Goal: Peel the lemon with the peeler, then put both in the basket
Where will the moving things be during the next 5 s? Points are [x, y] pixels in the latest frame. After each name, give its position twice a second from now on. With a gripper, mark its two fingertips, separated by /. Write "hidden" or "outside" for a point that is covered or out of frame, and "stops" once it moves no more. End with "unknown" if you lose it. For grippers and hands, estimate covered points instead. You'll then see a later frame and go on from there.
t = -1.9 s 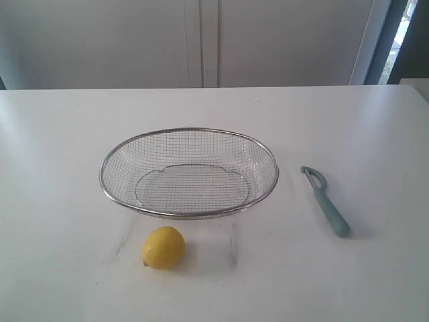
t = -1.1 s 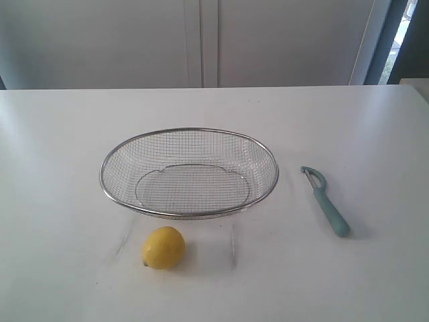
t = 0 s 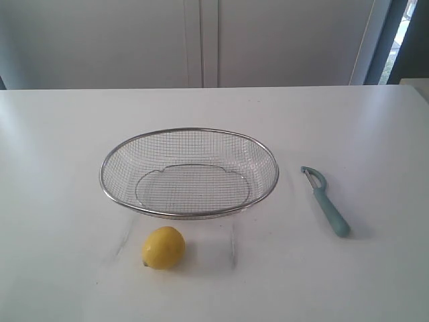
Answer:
robot's right gripper: outside outside outside outside outside outside [408, 138]/[408, 138] [348, 175]/[348, 175] [336, 190]/[336, 190] [324, 200]/[344, 199] [318, 205]/[339, 202]

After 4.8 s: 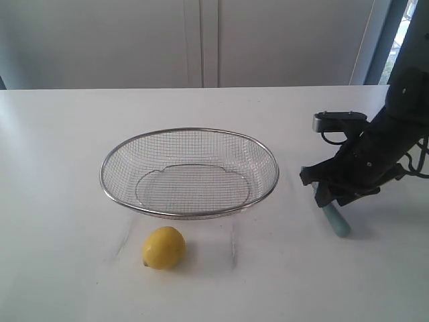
teal-handled peeler: [326, 203] [326, 203] [326, 203] [326, 203] [330, 192] [336, 174] [343, 156] [341, 150] [336, 147] stops
robot's right gripper: [317, 204]/[338, 202] [321, 206]/[342, 202] [319, 214]/[340, 210] [322, 214]/[336, 212] [323, 208]/[337, 205] [329, 174]/[345, 171] [339, 167]/[355, 164] [332, 164]/[349, 160] stops

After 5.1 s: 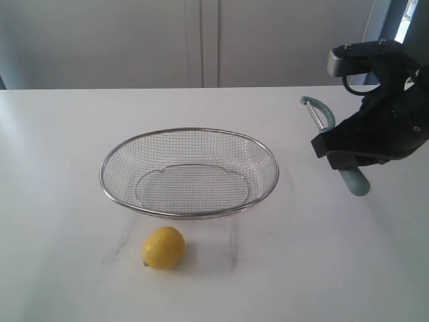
robot's left gripper: outside outside outside outside outside outside outside outside outside [68, 232]/[71, 233] [123, 230]/[125, 231]

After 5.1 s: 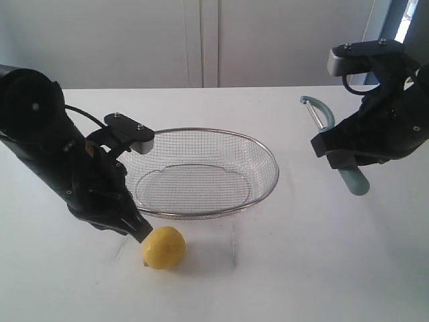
yellow lemon: [164, 248] [164, 248] [164, 248] [164, 248] [164, 248] [164, 248] [162, 249] [158, 251] [155, 254] [155, 216] [156, 189]
robot's left gripper: [130, 228]/[132, 230] [147, 225]/[169, 238] [147, 235]/[170, 254] [146, 230]/[176, 254] [147, 235]/[177, 260] [150, 239]/[180, 263] [151, 245]/[180, 267] [148, 252]/[177, 274] [142, 253]/[171, 277] [139, 218]/[168, 243] [141, 191]/[171, 216]

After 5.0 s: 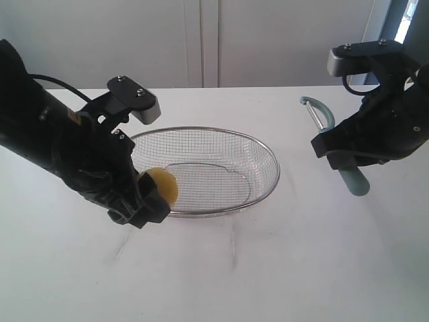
teal-handled peeler: [336, 147] [336, 147] [337, 148] [324, 148] [312, 149] [292, 157] [263, 167] [233, 169] [211, 164] [187, 169] [172, 172]
yellow lemon: [156, 189] [151, 161] [153, 153] [142, 141] [130, 129] [123, 118] [121, 110] stops
robot's left gripper: [141, 191]/[171, 216] [137, 157]/[166, 187] [141, 148]/[169, 178] [131, 109]/[153, 136] [121, 114]/[141, 150] [118, 109]/[141, 142] [114, 102]/[139, 134] stops
robot's right gripper: [331, 163]/[348, 160] [331, 164]/[348, 160] [331, 164]/[349, 161] [332, 165]/[349, 161] [317, 166]/[333, 163] [298, 164]/[313, 161] [258, 186]/[273, 181] [228, 189]/[243, 185] [209, 179]/[224, 175] [181, 195]/[196, 191] [168, 194]/[183, 191]

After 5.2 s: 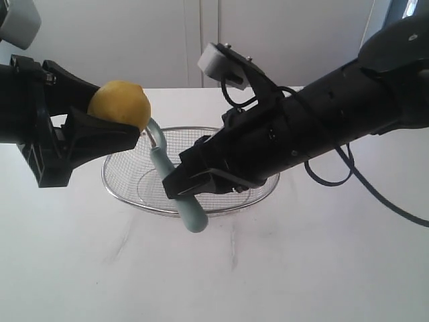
teal-handled peeler: [168, 171] [169, 158] [169, 154] [173, 165] [167, 177] [169, 171] [180, 157] [172, 173] [164, 170] [174, 146] [182, 146]
yellow lemon: [119, 109] [118, 115] [115, 123] stops
robot's left gripper: [113, 102]/[139, 134] [112, 107]/[136, 142] [110, 113]/[132, 151] stops
robot's right gripper: [166, 191]/[181, 187] [165, 181]/[181, 178] [167, 176]/[182, 173] [172, 184]/[187, 180] [163, 201]/[178, 198] [165, 193]/[180, 189] [179, 176]/[195, 173] [169, 195]/[185, 193] [161, 193]/[176, 191] [171, 168]/[187, 166] [179, 169]/[196, 167]

